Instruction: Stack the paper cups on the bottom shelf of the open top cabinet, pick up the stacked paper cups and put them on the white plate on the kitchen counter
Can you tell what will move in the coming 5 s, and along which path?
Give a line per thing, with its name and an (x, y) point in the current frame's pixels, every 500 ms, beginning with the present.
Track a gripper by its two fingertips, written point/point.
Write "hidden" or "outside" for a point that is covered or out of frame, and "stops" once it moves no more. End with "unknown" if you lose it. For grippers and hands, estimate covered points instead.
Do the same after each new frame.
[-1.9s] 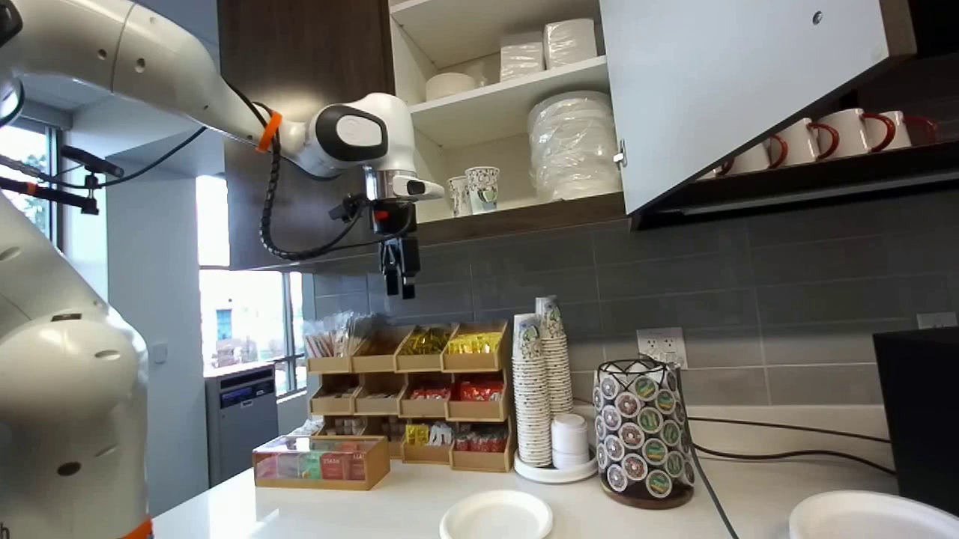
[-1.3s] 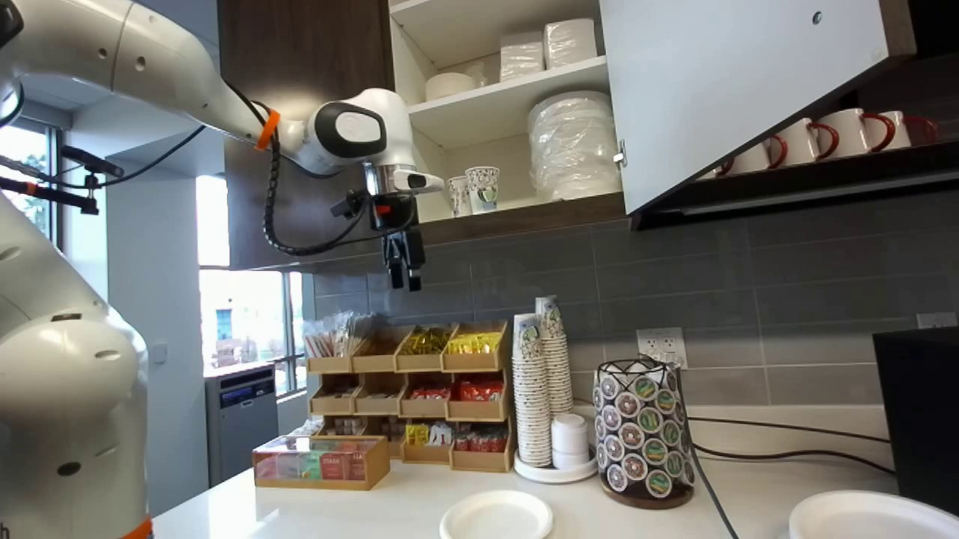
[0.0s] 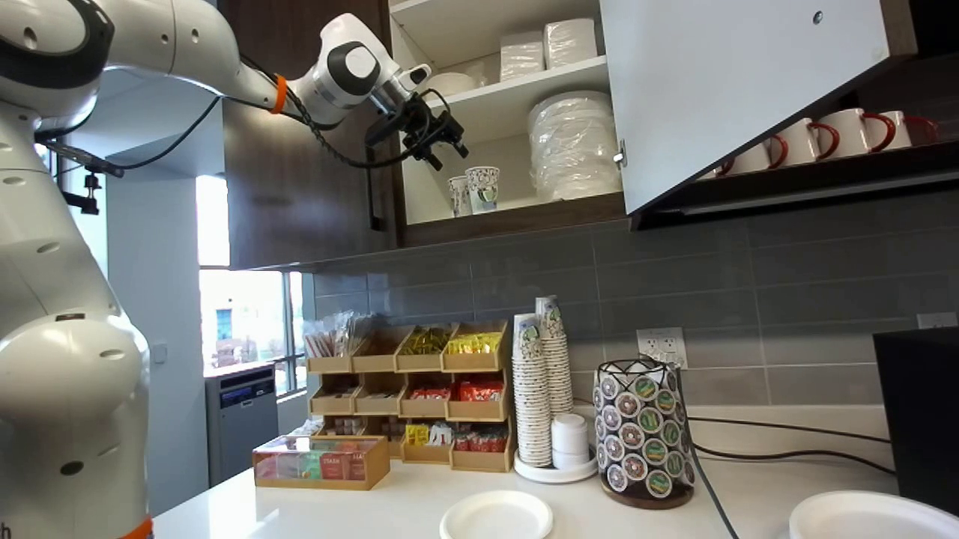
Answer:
patterned paper cup: (482, 190) (482, 190) (482, 190) (482, 190) (482, 190) (480, 189) (481, 187) (491, 162) (465, 150) (454, 154) (453, 162)
gripper: (467, 156)/(442, 168) (469, 145)/(444, 159) (486, 148)/(461, 161) (501, 150)/(477, 161) (503, 157)/(481, 166) (501, 173)/(488, 177) (496, 177)/(495, 177) (503, 148)/(503, 148) (473, 127)/(473, 128) (462, 142)/(461, 142) (464, 151)/(463, 152)

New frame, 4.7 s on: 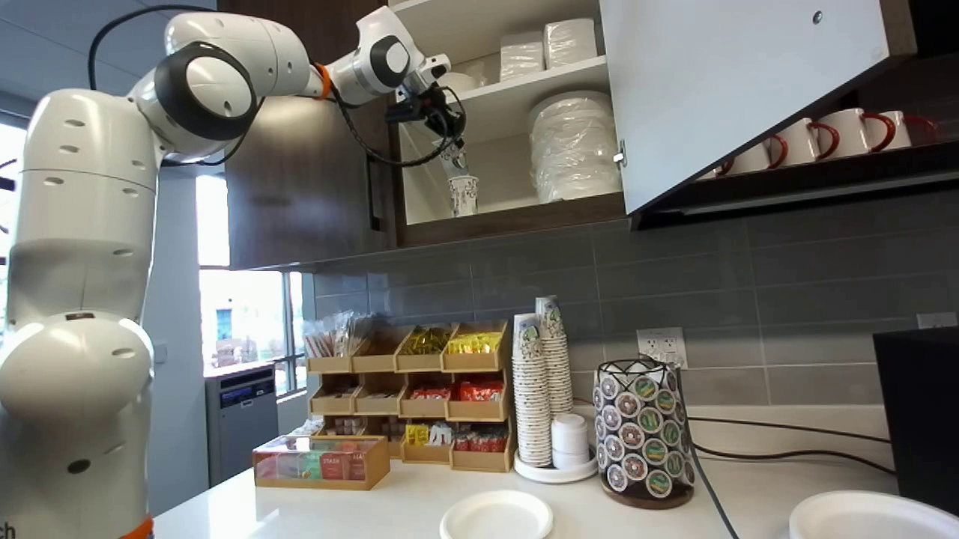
patterned paper cup: (454, 159) (453, 163) (456, 176) (459, 189) (451, 192) (443, 172) (418, 156) (400, 158) (391, 170) (364, 208) (343, 247)
patterned paper cup: (463, 198) (460, 198) (462, 197) (462, 196) (453, 196) (444, 175) (419, 159) (401, 161) (393, 173) (365, 212) (343, 252)
gripper: (463, 147)/(462, 147) (463, 154)/(462, 154) (463, 163)/(460, 163) (470, 178)/(456, 181) (465, 186)/(463, 186) (461, 158)/(459, 159) (428, 138)/(426, 138) (415, 147)/(413, 148) (415, 149)/(413, 150) (381, 201)/(378, 201) (360, 249)/(358, 249)

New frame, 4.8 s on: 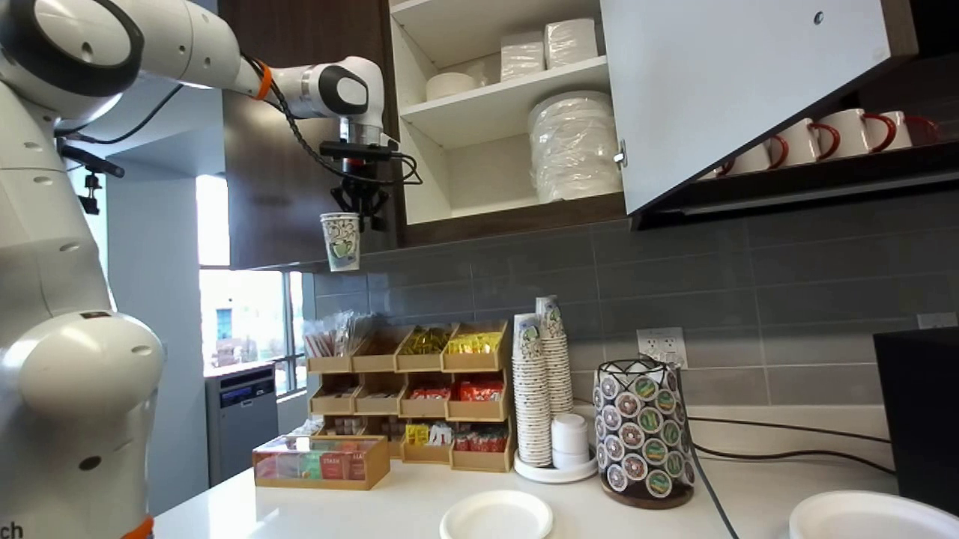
patterned paper cup: (342, 240) (345, 259) (347, 279) (357, 313) (383, 371) (410, 400) (417, 405) (435, 425) (453, 457) (468, 471) (479, 487)
patterned paper cup: (342, 244) (345, 264) (347, 283) (357, 318) (383, 375) (410, 405) (417, 410) (435, 429) (453, 461) (469, 475) (479, 491)
gripper: (363, 232)/(361, 232) (362, 263)/(359, 263) (362, 261)/(359, 260) (378, 309)/(375, 309) (404, 366)/(402, 365) (433, 393)/(431, 392) (433, 391)/(431, 390) (456, 415)/(453, 415) (472, 450)/(469, 449) (490, 463)/(488, 462) (497, 478)/(494, 477)

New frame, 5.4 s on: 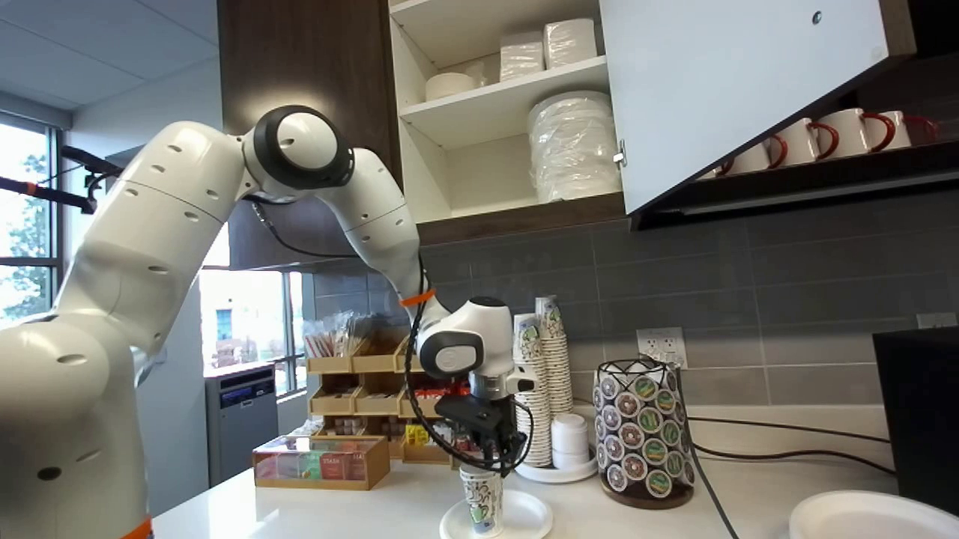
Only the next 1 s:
gripper: (505, 475)/(490, 469) (511, 447)/(478, 438) (488, 421)/(452, 414)

